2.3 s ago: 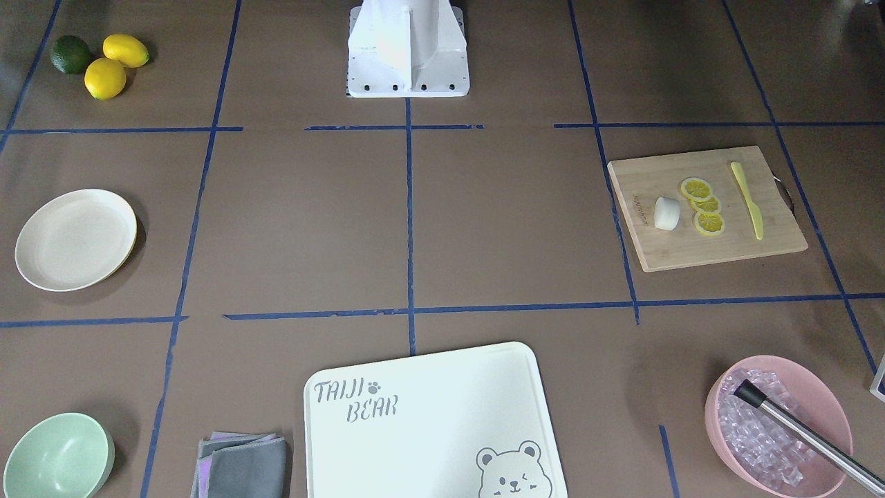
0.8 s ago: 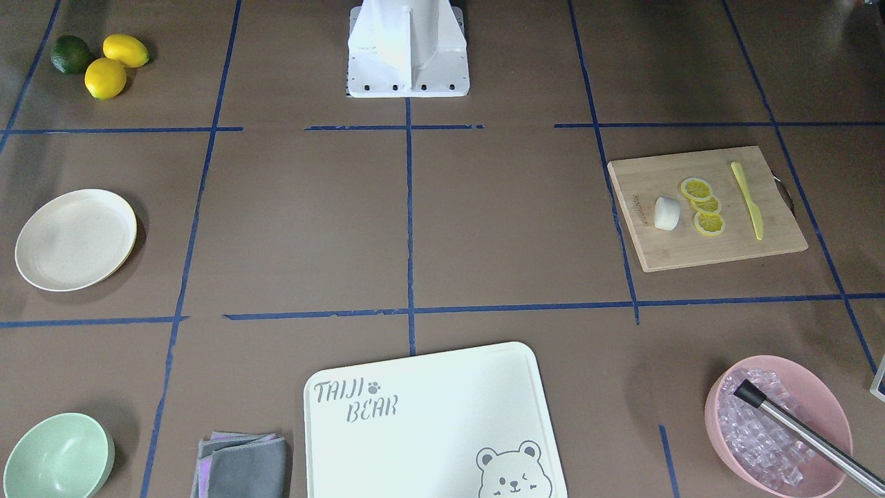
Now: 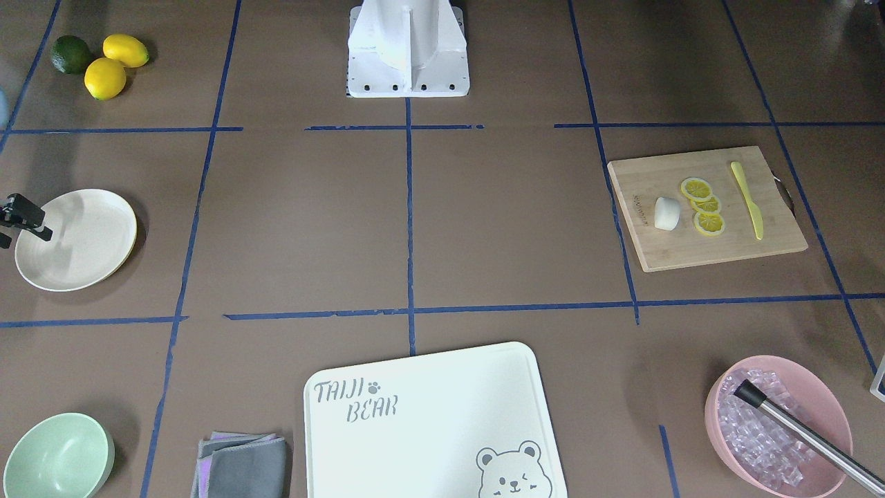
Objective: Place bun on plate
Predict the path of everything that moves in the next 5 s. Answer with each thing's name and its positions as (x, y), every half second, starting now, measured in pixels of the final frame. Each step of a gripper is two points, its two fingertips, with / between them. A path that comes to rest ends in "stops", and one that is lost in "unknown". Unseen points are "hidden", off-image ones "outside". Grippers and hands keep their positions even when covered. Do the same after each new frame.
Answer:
round white plate: (76, 239) (82, 234) (100, 232) (176, 236) (312, 245) (363, 239) (386, 229) (409, 218) stops
robot's right gripper: (50, 235)/(8, 242) (39, 237)/(28, 239) (46, 235)/(43, 236) (114, 253)/(111, 253) (265, 255)/(263, 256) (346, 235)/(344, 235) (363, 222)/(361, 223) (361, 221)/(343, 224) (290, 227)/(235, 233) (95, 238)/(25, 254) outside

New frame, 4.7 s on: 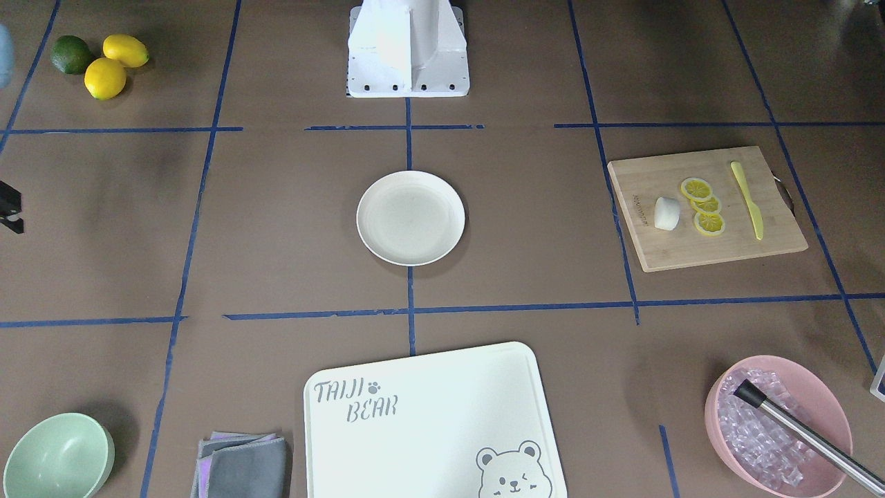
small white bun: (666, 213) (666, 213) (666, 213) (666, 213) (666, 213) (666, 213) (666, 212) (665, 212) (599, 209) (543, 206) hidden
robot's left gripper: outside outside outside/(872, 207) (787, 227)/(737, 216) (713, 232)/(665, 222) (696, 229)/(651, 216) (682, 221)/(644, 210) (665, 215)/(654, 211) (621, 201)/(608, 199) (521, 210)/(505, 210) (430, 228)/(414, 228)
robot's right gripper: (24, 230)/outside outside outside stops

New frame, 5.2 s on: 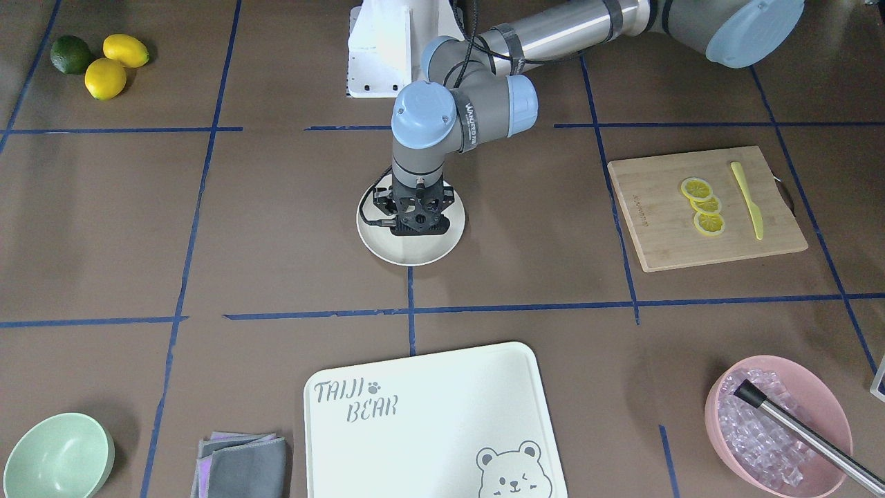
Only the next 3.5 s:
robot's left gripper: (419, 220)/(402, 220) (416, 212)/(393, 212) (440, 208)/(393, 206) (584, 198)/(535, 185) (786, 202)/(731, 187) outside outside outside

